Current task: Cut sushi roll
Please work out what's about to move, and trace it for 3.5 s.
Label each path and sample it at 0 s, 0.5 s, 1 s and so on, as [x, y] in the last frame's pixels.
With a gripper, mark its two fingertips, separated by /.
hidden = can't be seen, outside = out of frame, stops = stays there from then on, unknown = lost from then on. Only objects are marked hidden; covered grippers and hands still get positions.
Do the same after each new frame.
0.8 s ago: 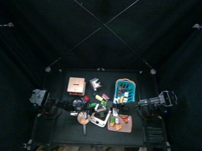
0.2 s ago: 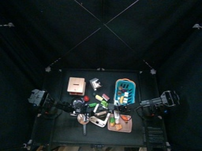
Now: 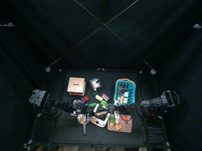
robot's right gripper: [108, 111]/[108, 109] [108, 111]/[108, 109] [108, 111]/[108, 109] [108, 111]/[108, 109] [108, 111]/[108, 108] [108, 111]/[108, 109] [108, 113]/[108, 111] [109, 115]/[109, 113]

